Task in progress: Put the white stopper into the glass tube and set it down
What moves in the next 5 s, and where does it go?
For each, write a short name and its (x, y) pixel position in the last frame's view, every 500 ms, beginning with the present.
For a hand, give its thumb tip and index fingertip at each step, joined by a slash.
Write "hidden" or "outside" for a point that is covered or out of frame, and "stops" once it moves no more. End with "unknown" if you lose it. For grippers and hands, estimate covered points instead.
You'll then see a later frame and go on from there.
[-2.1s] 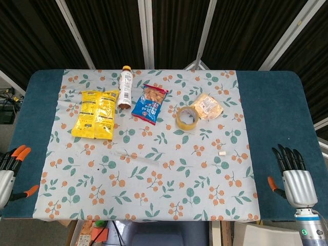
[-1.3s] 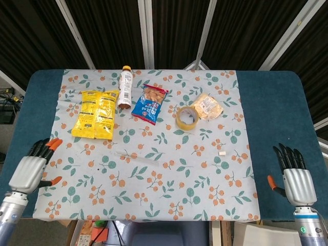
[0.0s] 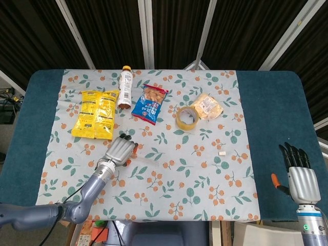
clear glass tube: (137, 158) (137, 158) (139, 158) (143, 150) (128, 135) (113, 129) (110, 130) stops
left robot hand: (130, 160)/(135, 152) (132, 161)/(136, 155) (134, 162)/(137, 155) (140, 154)/(141, 147) (124, 140)/(122, 133) (109, 135)/(107, 127) (105, 135)/(104, 127) stops
right robot hand: (273, 174)/(280, 145) (272, 174)/(280, 145) (272, 174)/(279, 145) (270, 174)/(277, 145) (254, 161)/(256, 138) (225, 156)/(222, 143) (222, 157)/(218, 146) (222, 157)/(218, 147) (222, 154)/(219, 145) (223, 154)/(220, 146) (227, 154)/(224, 145)

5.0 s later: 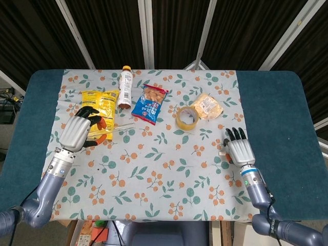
clear glass tube: (110, 130) (110, 130) (110, 130) (111, 131) (114, 132) (125, 132) (134, 130) (138, 126) (138, 124) (140, 124) (143, 123)
small white stopper: (222, 153) (222, 153) (222, 154) (223, 154) (222, 149) (222, 129) (216, 117) (210, 115) (208, 116) (195, 115) (186, 109)
left robot hand: (106, 135)/(105, 128) (106, 135)/(104, 128) (106, 135)/(104, 128) (107, 135)/(105, 128) (110, 137)/(109, 130) (121, 137)/(119, 130) (131, 135)/(129, 128) (134, 130)/(132, 123) (135, 128)/(134, 121) (137, 128)/(136, 121) (139, 128)/(137, 121)
right robot hand: (227, 154)/(224, 145) (226, 156)/(224, 148) (225, 157)/(223, 149) (225, 157)/(224, 151) (225, 152)/(223, 145) (224, 132)/(223, 125) (219, 120)/(218, 113) (214, 118)/(212, 111) (212, 118)/(209, 111) (199, 117)/(195, 110) (190, 111)/(186, 104)

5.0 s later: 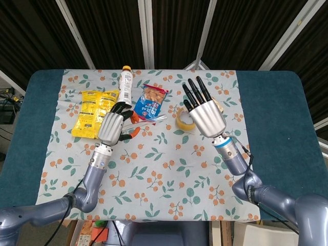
clear glass tube: (143, 123) (144, 123) (144, 122) (142, 121) (143, 121) (146, 122) (149, 122) stops
small white stopper: (186, 109) (184, 108) (182, 109) (178, 109) (176, 108) (174, 109) (173, 110) (173, 110) (172, 112) stops
left robot hand: (139, 128)/(137, 121) (140, 129)/(138, 122) (140, 127)/(138, 121) (139, 127)/(137, 121) (140, 127)/(138, 121) (143, 128)/(141, 121) (145, 129)/(143, 122) (145, 129)/(143, 123) (147, 130)/(144, 124) stops
right robot hand: (190, 111)/(186, 104) (188, 110)/(183, 102) (186, 111)/(181, 103) (182, 111)/(177, 103) (180, 110)/(175, 101) (178, 111)/(173, 103) (177, 112)/(173, 104) (177, 112)/(173, 104) (176, 114)/(172, 105) stops

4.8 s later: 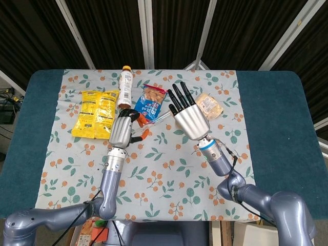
clear glass tube: (151, 124) (151, 124) (151, 125) (152, 125) (152, 125) (152, 125) (151, 126) (150, 128) (151, 134) (153, 144) (152, 151)
small white stopper: (172, 113) (172, 114) (171, 114) (172, 114) (172, 114) (173, 116) (174, 117) (174, 120) (175, 126) (176, 135) (175, 143)
left robot hand: (148, 130)/(146, 124) (148, 130)/(146, 124) (148, 130)/(146, 124) (150, 131)/(147, 124) (151, 131)/(150, 124) (151, 130)/(149, 124) (150, 130)/(148, 124) (149, 132)/(147, 126) (149, 138)/(148, 131) (151, 147)/(150, 141) (150, 154)/(149, 148)
right robot hand: (175, 115)/(171, 107) (174, 116)/(170, 107) (174, 116)/(170, 108) (174, 116)/(169, 107) (175, 117)/(167, 103) (178, 117)/(169, 98) (182, 117)/(172, 97) (186, 115)/(178, 96) (192, 115)/(185, 95) (199, 113)/(191, 94) (201, 114)/(193, 94)

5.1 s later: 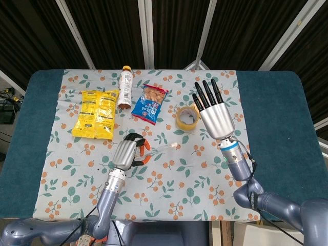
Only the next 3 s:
clear glass tube: (151, 152) (149, 157) (148, 160) (146, 162) (140, 162) (138, 159) (138, 159)
small white stopper: (174, 145) (172, 152) (171, 155) (169, 157) (164, 158) (161, 154) (161, 154)
left robot hand: (150, 156)/(149, 149) (149, 161)/(148, 155) (148, 164)/(147, 157) (146, 166)/(145, 159) (140, 165)/(139, 159) (134, 165)/(134, 153) (127, 159)/(128, 137)
right robot hand: (201, 115)/(194, 94) (201, 115)/(194, 95) (203, 115)/(195, 95) (203, 115)/(196, 95) (203, 117)/(195, 96) (202, 119)/(195, 98) (207, 120)/(198, 97)

